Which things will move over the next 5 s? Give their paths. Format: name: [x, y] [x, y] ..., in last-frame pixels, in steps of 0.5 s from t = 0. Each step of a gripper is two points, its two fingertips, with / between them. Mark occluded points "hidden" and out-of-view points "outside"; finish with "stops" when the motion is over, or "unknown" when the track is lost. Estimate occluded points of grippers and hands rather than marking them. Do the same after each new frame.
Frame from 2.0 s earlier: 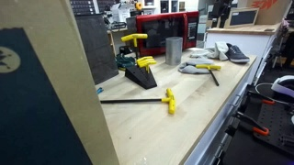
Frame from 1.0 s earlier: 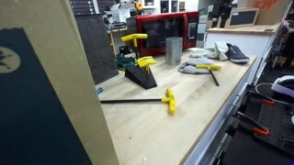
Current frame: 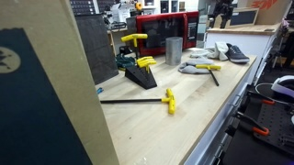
gripper: [221, 28]/[212, 27] [220, 30]/[209, 27] [221, 30]/[210, 27] [223, 30]/[212, 27] [207, 57]/[195, 57] [215, 63]/[201, 64] [212, 69]/[199, 72] [214, 75]/[200, 78] [219, 76]/[203, 79] [218, 69]/[202, 70] [216, 65]/[199, 67]

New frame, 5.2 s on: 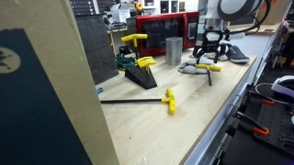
yellow T-handle hex key: [209, 71] [209, 71] [209, 72] [209, 72] [209, 71] [207, 71] [209, 70] [210, 65] [208, 60] [203, 56] [198, 51]
gripper: [214, 63]/[198, 64] [213, 66]/[197, 67] [213, 66]/[197, 67] [213, 66]/[197, 67] [215, 68]/[198, 67] [213, 67]/[203, 67] [210, 67]/[208, 67] [211, 62]/[208, 62] [209, 56]/[207, 56] [202, 53]/[200, 53] [197, 45]/[196, 46]

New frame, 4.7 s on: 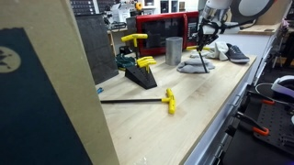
yellow T-handle hex key: [200, 54] [196, 48] [194, 45] [192, 43] [190, 40] [184, 30] [177, 16] [174, 6] [172, 7] [166, 15] [167, 23]
gripper: [200, 50]/[198, 50] [196, 43]/[194, 43] [192, 37]/[190, 37] [191, 34]/[189, 34] [190, 36]/[189, 36] [184, 27]/[182, 27] [177, 11]/[175, 11] outside outside [167, 10]/[165, 10] [166, 16]/[165, 17]

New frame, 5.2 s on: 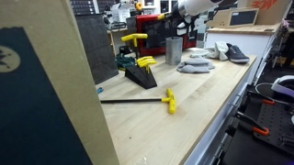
yellow T-handle hex key: [169, 25] [170, 33] [171, 41] [171, 44] stops
gripper: [169, 19]/[167, 19] [173, 27]/[171, 28] [172, 36]/[171, 37] [175, 37]/[170, 38] [178, 29]/[166, 33] [178, 25]/[166, 28] [176, 22]/[163, 21] [171, 26]/[159, 26] [169, 18]/[158, 19] [174, 10]/[164, 13] [175, 11]/[165, 14]

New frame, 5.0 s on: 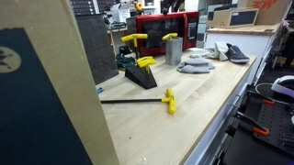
gripper: [175, 11]/[165, 14] [177, 17]/[167, 20] [178, 18]/[167, 20] [178, 17]/[166, 18] [179, 21]/[166, 22] [178, 28]/[164, 28] [179, 30]/[165, 29] [179, 34]/[165, 33] [176, 38]/[168, 37] [173, 38]/[169, 37] [172, 38]/[169, 38]

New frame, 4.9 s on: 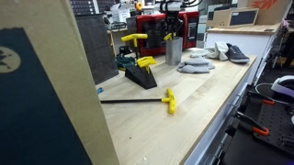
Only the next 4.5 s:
yellow T-handle hex key: [171, 44] [171, 41] [172, 26] [173, 11] [166, 8] [159, 19] [151, 31] [147, 38] [146, 41] [141, 40]
gripper: [172, 38]/[169, 38] [171, 36]/[168, 35] [173, 19]/[170, 19] [175, 3]/[171, 2] [168, 0]/outside [161, 14]/[157, 12] [153, 27]/[149, 25] [147, 35]/[142, 34] [147, 36]/[142, 34] [143, 36]/[138, 34]

